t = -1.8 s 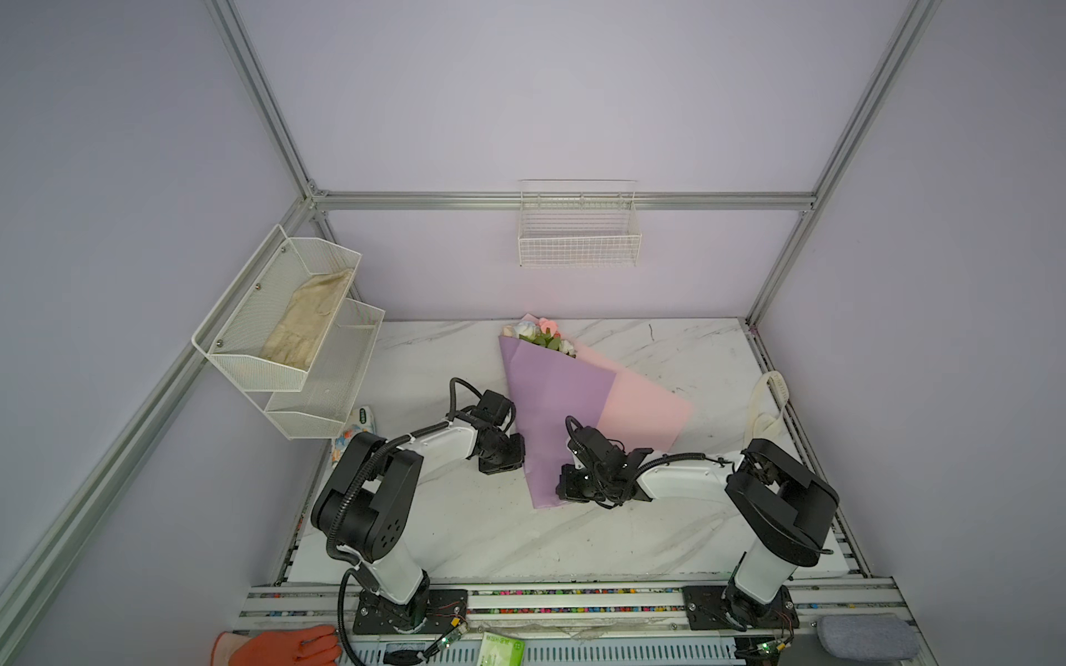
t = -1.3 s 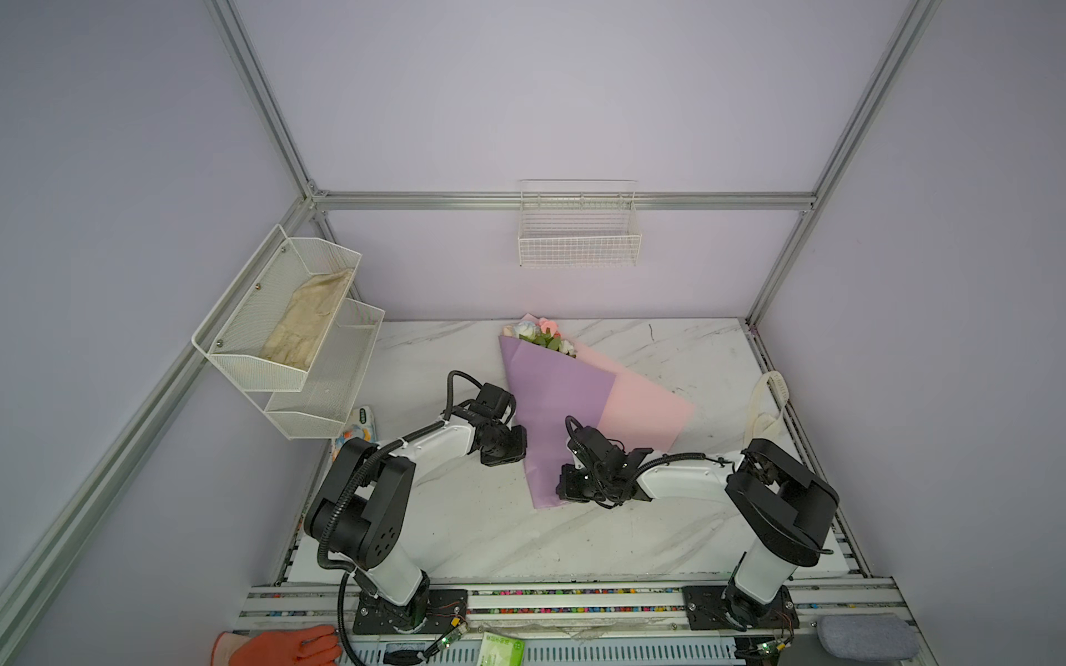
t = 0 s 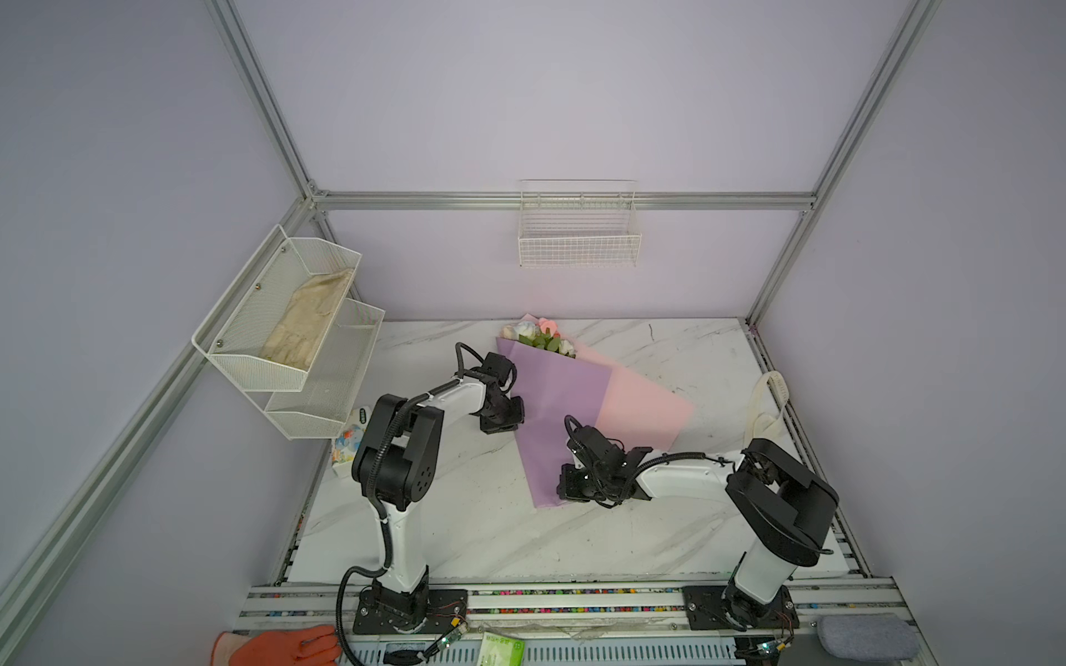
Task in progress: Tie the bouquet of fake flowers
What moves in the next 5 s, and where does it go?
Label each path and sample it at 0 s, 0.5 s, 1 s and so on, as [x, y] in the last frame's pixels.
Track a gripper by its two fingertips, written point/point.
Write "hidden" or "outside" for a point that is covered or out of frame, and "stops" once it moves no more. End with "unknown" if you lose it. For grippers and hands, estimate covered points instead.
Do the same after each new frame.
robot's left gripper: [516, 427]/[517, 427] [513, 415]/[514, 415] [512, 425]/[513, 425] [520, 433]/[521, 433] [521, 451]/[522, 451] [528, 461]/[529, 461] [534, 479]/[534, 479] [541, 501]/[542, 501] [567, 493]/[568, 493] [582, 490]/[585, 490] [596, 487]/[598, 487]
robot's right gripper: [560, 490]/[560, 490] [560, 490]/[560, 490] [559, 490]/[560, 490] [559, 490]/[560, 490] [559, 490]/[560, 490] [560, 490]/[560, 490] [560, 490]/[560, 490] [559, 489]/[562, 489] [624, 450]/[635, 458] [655, 462]/[669, 474] [664, 447]/[678, 458]

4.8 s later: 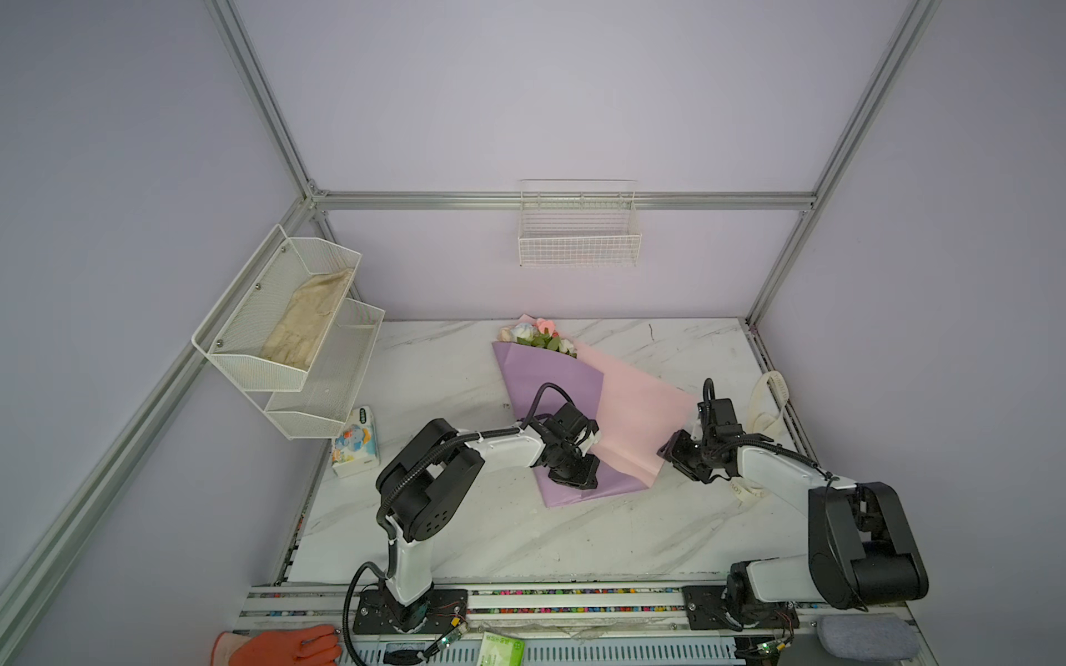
bouquet in purple and pink paper: [588, 411] [586, 411] [580, 413] [577, 413] [576, 414] [576, 415] [576, 413] [576, 410] [568, 408] [558, 406] [546, 406]
robot's left gripper: [595, 486]/[597, 486] [597, 487]/[597, 487] [597, 487]/[597, 488] [597, 488]/[597, 488] [598, 489]/[600, 490] [602, 484]/[606, 486] [598, 497]/[600, 498] [598, 495]/[599, 495] [600, 488]/[601, 488] [599, 459]/[600, 459] [534, 447]/[536, 446]
robot's right gripper: [659, 452]/[674, 464] [659, 430]/[671, 439] [646, 428]/[655, 438] [638, 419]/[646, 429] [637, 426]/[641, 431] [639, 428]/[641, 430] [640, 427]/[641, 429] [637, 423]/[637, 423] [613, 402]/[613, 402] [596, 400]/[596, 400] [562, 408]/[563, 408]

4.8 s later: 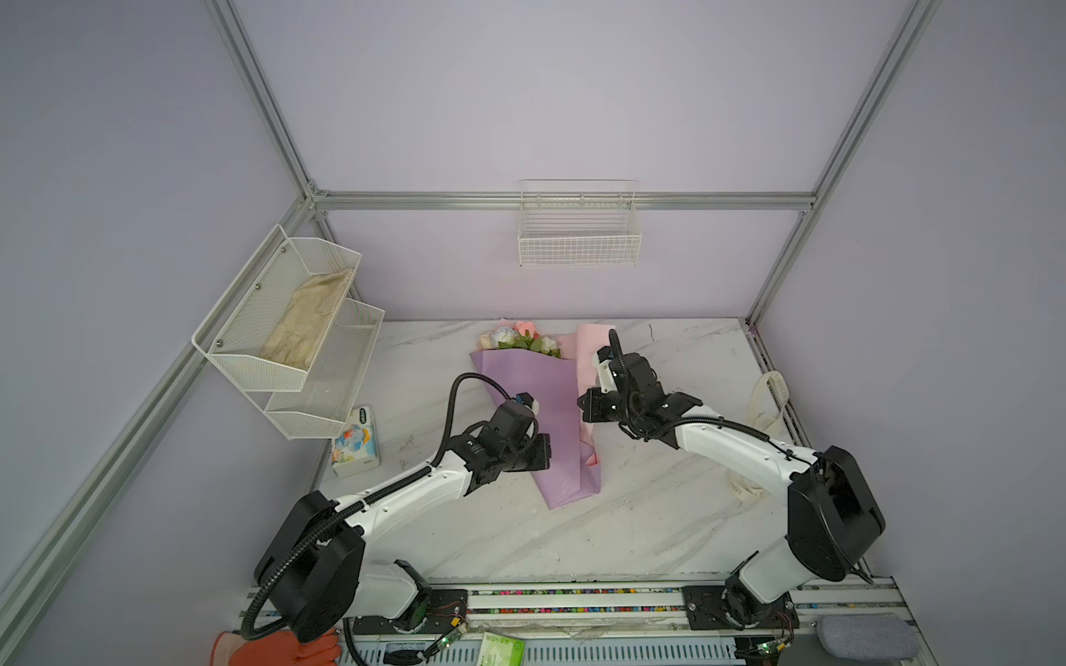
robot's left gripper: [550, 453]/[552, 452] [527, 447]/[530, 446] [489, 440]/[504, 428] [498, 437]/[513, 422] [502, 441]/[511, 429] [508, 424]/[508, 423] [507, 428]/[508, 428] [506, 432]/[507, 432] [506, 429]/[506, 428] [504, 437]/[505, 437] [503, 445]/[504, 444]
robot's right gripper: [578, 402]/[578, 402] [536, 421]/[537, 421] [516, 433]/[529, 429] [507, 440]/[523, 437] [509, 440]/[524, 438] [539, 426]/[549, 426] [560, 465]/[561, 465] [562, 480]/[563, 480] [555, 447]/[560, 447] [561, 481]/[563, 481] [566, 494]/[569, 494]

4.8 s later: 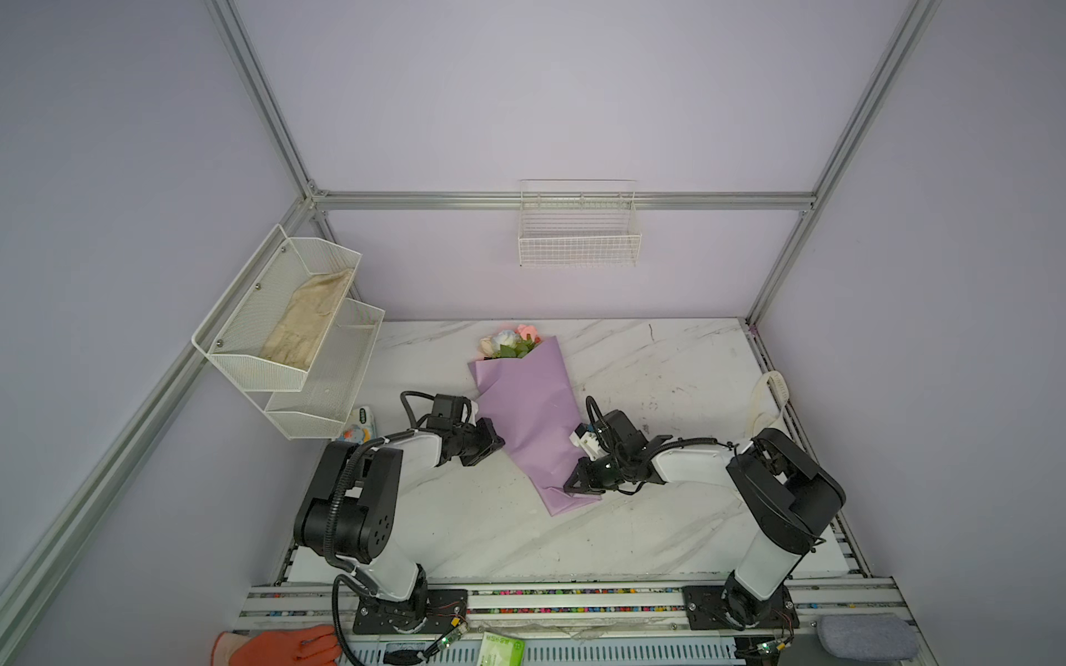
robot's left gripper: [503, 443]/[504, 442] [503, 446]/[506, 444] [491, 429]/[505, 419] [554, 483]/[556, 482] [562, 493]/[563, 493] stops
robot's right gripper: [564, 490]/[566, 490] [567, 496]/[570, 496] [564, 496]/[567, 496] [563, 494]/[566, 494] [574, 480]/[577, 480] [585, 490]/[586, 490] [585, 456]/[586, 456] [578, 430]/[578, 430] [573, 404]/[573, 404] [566, 382]/[567, 382] [561, 361]/[563, 361]

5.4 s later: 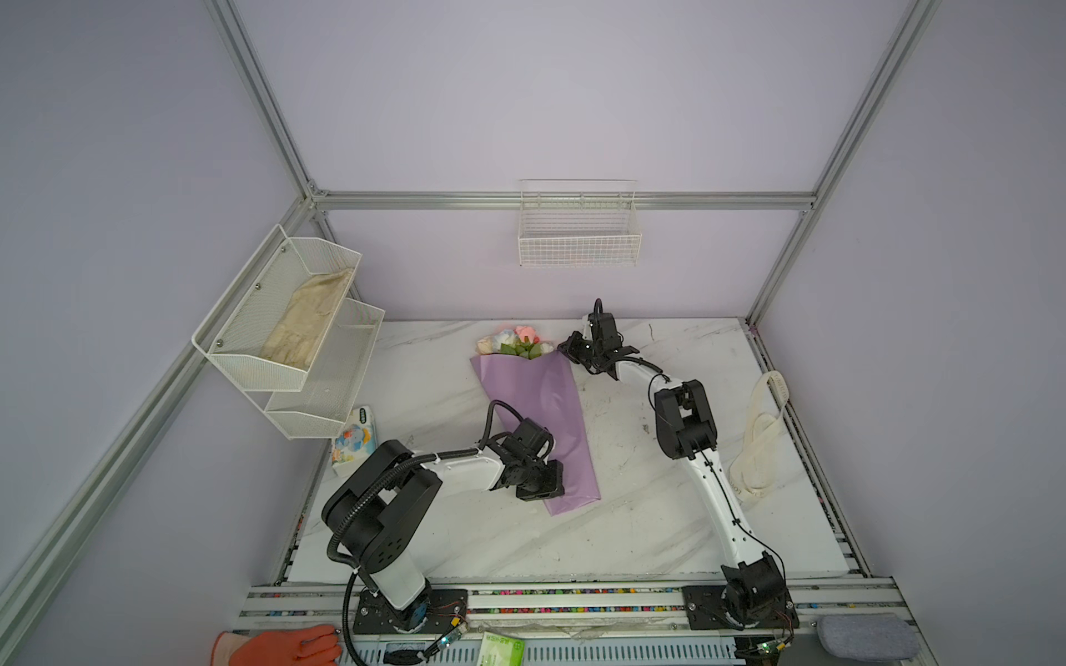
bouquet in purple and pink paper: [536, 415] [536, 415] [538, 415] [538, 415] [539, 412] [542, 409] [551, 404] [561, 393] [563, 380] stops
robot's left gripper: [563, 493]/[563, 493] [559, 492]/[564, 492] [508, 447]/[536, 436] [504, 443]/[527, 425] [514, 437]/[519, 433] [518, 434]/[518, 433] [520, 431]/[521, 431] [532, 413]/[533, 413] [541, 390]/[541, 390] [531, 393]/[541, 385] [511, 406]/[528, 392]
robot's right gripper: [557, 347]/[558, 348] [572, 339]/[576, 343] [587, 398]/[599, 402] [560, 422]/[575, 424] [581, 445]/[582, 445] [594, 485]/[594, 486] [590, 480]/[590, 480] [585, 487]/[585, 487] [592, 452]/[594, 453] [584, 425]/[591, 427] [567, 432]/[576, 434]

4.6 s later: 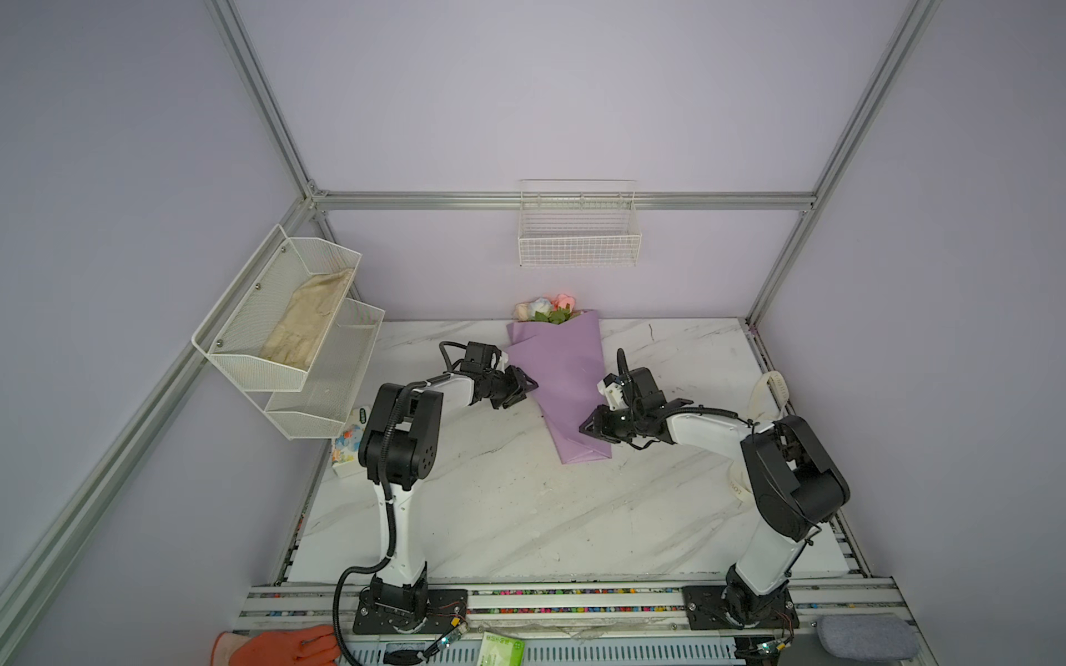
cream ribbon: [760, 436] [760, 436] [760, 436] [760, 436] [760, 436] [748, 431] [703, 440] [630, 446] [620, 450] [610, 455] [600, 460]
robot's left gripper: [527, 394]/[538, 385] [508, 404]/[526, 391] [509, 400]/[526, 388] [546, 413]/[566, 408] [531, 423]/[553, 420] [524, 430]/[546, 427] [509, 428]/[530, 424] [517, 433]/[536, 430] [544, 445]/[564, 449] [554, 427]/[571, 452] [565, 426]/[566, 426]
robot's right gripper: [579, 429]/[586, 431] [570, 422]/[580, 425] [620, 408]/[633, 414] [737, 433]/[747, 444] [738, 454]/[753, 469] [715, 459]/[718, 462] [689, 430]/[689, 430] [624, 412]/[624, 412] [583, 411]/[584, 412] [574, 423]/[575, 423] [578, 430]/[578, 430]

